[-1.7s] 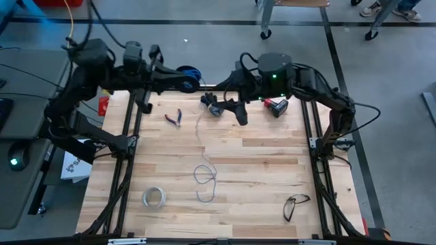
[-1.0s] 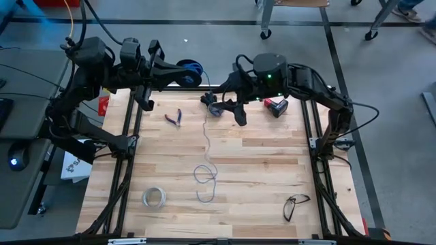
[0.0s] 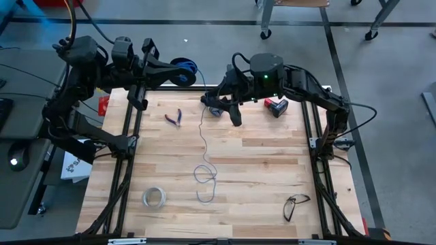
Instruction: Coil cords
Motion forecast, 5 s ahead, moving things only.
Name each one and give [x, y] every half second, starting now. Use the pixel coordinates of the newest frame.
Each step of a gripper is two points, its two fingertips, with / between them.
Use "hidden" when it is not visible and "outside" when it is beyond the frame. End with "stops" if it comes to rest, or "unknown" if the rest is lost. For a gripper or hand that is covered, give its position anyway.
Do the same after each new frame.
black spool of blue wire: [182, 72] [191, 73] [193, 81] [192, 95] [190, 109] [187, 119] [181, 106] [180, 87] [175, 74] [171, 61] [182, 63]
thin blue cord: [205, 150] [197, 153] [192, 155] [189, 157] [187, 159] [194, 158] [201, 155] [207, 148] [204, 143] [202, 138] [205, 138]
robot's left gripper: [180, 69]/[180, 69] [184, 67]/[184, 67] [190, 66]/[190, 66] [190, 74]/[190, 74] [191, 93]/[190, 93] [189, 117]/[189, 117] [183, 103]/[183, 103] [182, 87]/[182, 87] [165, 65]/[165, 65] [166, 57]/[166, 57] [177, 57]/[177, 57]
robot's right gripper: [205, 104]/[205, 96] [202, 106]/[202, 105] [184, 111]/[184, 111] [181, 108]/[181, 108] [177, 106]/[177, 106] [182, 95]/[182, 95] [191, 87]/[191, 87] [199, 79]/[199, 78] [206, 74]/[207, 69] [200, 90]/[201, 78] [198, 92]/[198, 81]

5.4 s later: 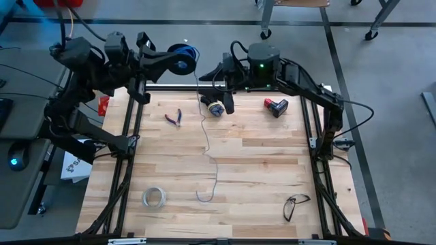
black spool of blue wire: [181, 59] [183, 61] [187, 63] [190, 62] [192, 61] [193, 61] [193, 61] [191, 64] [195, 91] [197, 100] [194, 117]
thin blue cord: [206, 135] [206, 135] [208, 135] [208, 135] [209, 135] [210, 135] [211, 135] [193, 141] [190, 144] [193, 144] [196, 150]
robot's left gripper: [178, 55]/[178, 55] [181, 57]/[181, 57] [182, 56]/[182, 56] [187, 56]/[187, 56] [186, 54]/[186, 54] [188, 54]/[188, 54] [188, 54]/[188, 54] [186, 53]/[186, 53] [194, 76]/[194, 76] [195, 83]/[195, 83] [197, 105]/[197, 105]
robot's right gripper: [199, 93]/[199, 82] [199, 97]/[198, 85] [202, 98]/[201, 86] [204, 91]/[204, 79] [204, 92]/[204, 84] [202, 95]/[202, 87] [201, 91]/[201, 87] [181, 113]/[181, 113] [175, 109]/[175, 109] [175, 103]/[175, 103] [177, 96]/[177, 96]

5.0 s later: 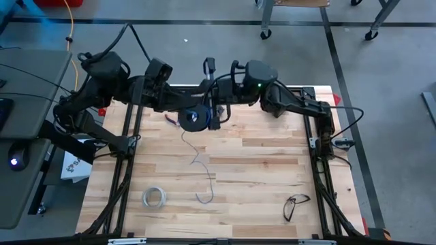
black spool of blue wire: [194, 117] [182, 120] [179, 91] [177, 76] [174, 61] [174, 59] [174, 62] [178, 60] [189, 76] [195, 89] [194, 103]
thin blue cord: [196, 150] [198, 144] [206, 138] [205, 133] [205, 128] [206, 127] [206, 128] [194, 133] [188, 137] [187, 140] [188, 141]
robot's left gripper: [197, 105]/[197, 105] [187, 116]/[187, 116] [182, 89]/[182, 89] [179, 71]/[179, 71] [174, 59]/[174, 59] [173, 58]/[173, 58] [173, 60]/[173, 60] [173, 56]/[173, 56] [186, 61]/[186, 61] [194, 76]/[194, 76] [193, 88]/[193, 88]
robot's right gripper: [177, 96]/[177, 96] [183, 86]/[183, 86] [193, 79]/[193, 79] [194, 78]/[194, 78] [195, 93]/[195, 85] [196, 100]/[196, 91] [196, 99]/[197, 90] [192, 103]/[192, 102] [174, 112]/[174, 112] [174, 114]/[174, 114] [174, 107]/[174, 107]

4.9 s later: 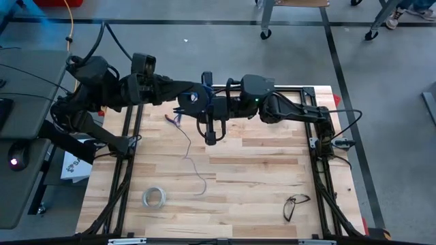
black spool of blue wire: [194, 99] [191, 119] [183, 108] [181, 93] [179, 78] [177, 63] [180, 64] [182, 63] [183, 63] [187, 65] [190, 63]
thin blue cord: [189, 142] [187, 140] [198, 125] [197, 118] [197, 111] [197, 105] [201, 103] [204, 105] [210, 111] [206, 105] [215, 109]
robot's left gripper: [193, 85]/[193, 85] [193, 107]/[193, 107] [184, 105]/[184, 105] [179, 77]/[179, 77] [163, 60]/[164, 60] [174, 59]/[174, 60] [179, 60]/[179, 61] [176, 55]/[176, 55] [178, 57]/[178, 57] [182, 61]/[182, 61] [187, 59]/[187, 59]
robot's right gripper: [174, 110]/[174, 110] [176, 94]/[176, 94] [188, 81]/[188, 81] [195, 76]/[195, 76] [199, 80]/[199, 79] [198, 102]/[200, 89] [203, 98]/[206, 86] [203, 106]/[204, 93] [204, 106]/[205, 93] [213, 109]/[213, 96] [206, 107]/[207, 95]

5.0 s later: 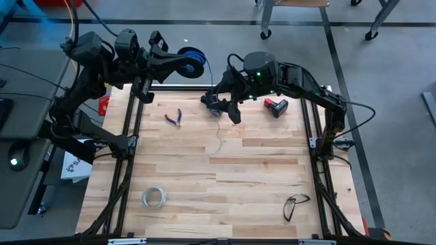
black spool of blue wire: [190, 63] [193, 63] [193, 60] [193, 60] [196, 65] [201, 73] [198, 81] [186, 78] [172, 68] [169, 70] [172, 61]
thin blue cord: [215, 109] [216, 108] [208, 101] [217, 107] [198, 110] [188, 115] [186, 113] [187, 105] [189, 98] [187, 107] [193, 117]
robot's left gripper: [187, 59]/[187, 59] [188, 59]/[188, 59] [188, 57]/[188, 57] [188, 57]/[188, 57] [189, 55]/[189, 55] [202, 60]/[202, 60] [202, 74]/[202, 74] [179, 65]/[179, 65] [167, 60]/[167, 60] [162, 63]/[162, 64] [169, 60]/[169, 60]
robot's right gripper: [206, 107]/[207, 95] [208, 104]/[208, 92] [206, 97]/[206, 91] [205, 95]/[205, 92] [193, 99]/[193, 99] [177, 111]/[177, 111] [176, 108]/[176, 108] [177, 109]/[177, 109] [180, 107]/[181, 96] [195, 93]/[197, 82] [204, 101]/[203, 90]

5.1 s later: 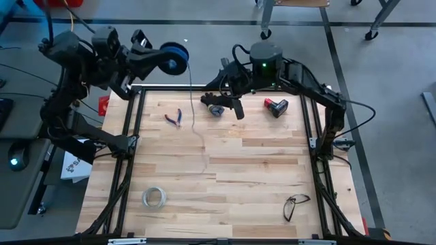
black spool of blue wire: [173, 59] [172, 54] [171, 51] [172, 52] [172, 52] [174, 52] [181, 52] [193, 72] [190, 87] [189, 105] [183, 110]
thin blue cord: [194, 118] [192, 111] [191, 106] [195, 108] [196, 98] [191, 109] [184, 99] [172, 118] [174, 101] [191, 127] [193, 128]
robot's left gripper: [168, 55]/[168, 55] [169, 47]/[169, 47] [163, 45]/[163, 45] [165, 46]/[165, 46] [165, 46]/[165, 46] [165, 46]/[165, 46] [174, 43]/[174, 43] [187, 55]/[187, 55] [190, 73]/[190, 73] [186, 87]/[186, 87] [186, 101]/[186, 101]
robot's right gripper: [204, 102]/[202, 91] [200, 98]/[198, 88] [198, 92]/[197, 84] [195, 96]/[193, 88] [193, 91]/[193, 83] [190, 89]/[190, 85] [180, 99]/[180, 99] [171, 91]/[171, 91] [171, 94]/[171, 94] [175, 96]/[175, 96] [180, 89]/[180, 89]

